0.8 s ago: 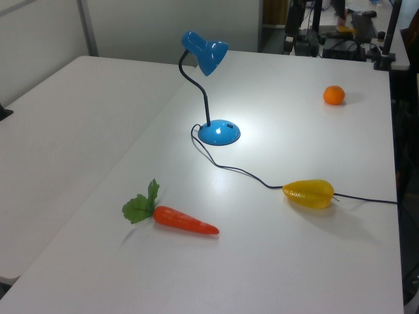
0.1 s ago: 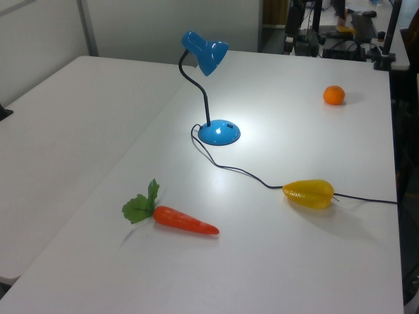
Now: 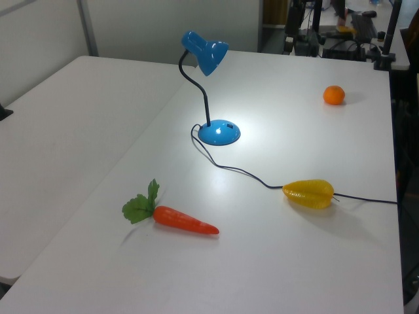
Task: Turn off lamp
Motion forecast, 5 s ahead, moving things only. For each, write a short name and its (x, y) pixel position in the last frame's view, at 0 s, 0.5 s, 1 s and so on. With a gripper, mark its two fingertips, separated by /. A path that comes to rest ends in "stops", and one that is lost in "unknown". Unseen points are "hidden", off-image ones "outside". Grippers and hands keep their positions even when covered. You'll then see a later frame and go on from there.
gripper: (292, 43)/(287, 51) (292, 43)/(287, 51) (293, 40)/(289, 50) (291, 44)/(289, 51) (289, 49)/(288, 51) (289, 52)/(289, 52) (287, 67)/(287, 67) (267, 77)/(267, 77) (254, 94)/(254, 94) (250, 111)/(250, 111) (245, 119)/(245, 120)

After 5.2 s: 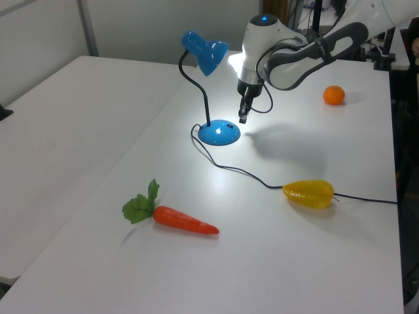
gripper: (243, 122)/(242, 123) (237, 124)/(237, 124) (236, 124)/(236, 125) (235, 124)/(235, 124) (235, 125)/(235, 126) (233, 125)/(233, 125) (230, 125)/(230, 125) (233, 127)/(233, 127) (240, 130)/(240, 130) (264, 117)/(264, 118) (282, 90)/(281, 101)

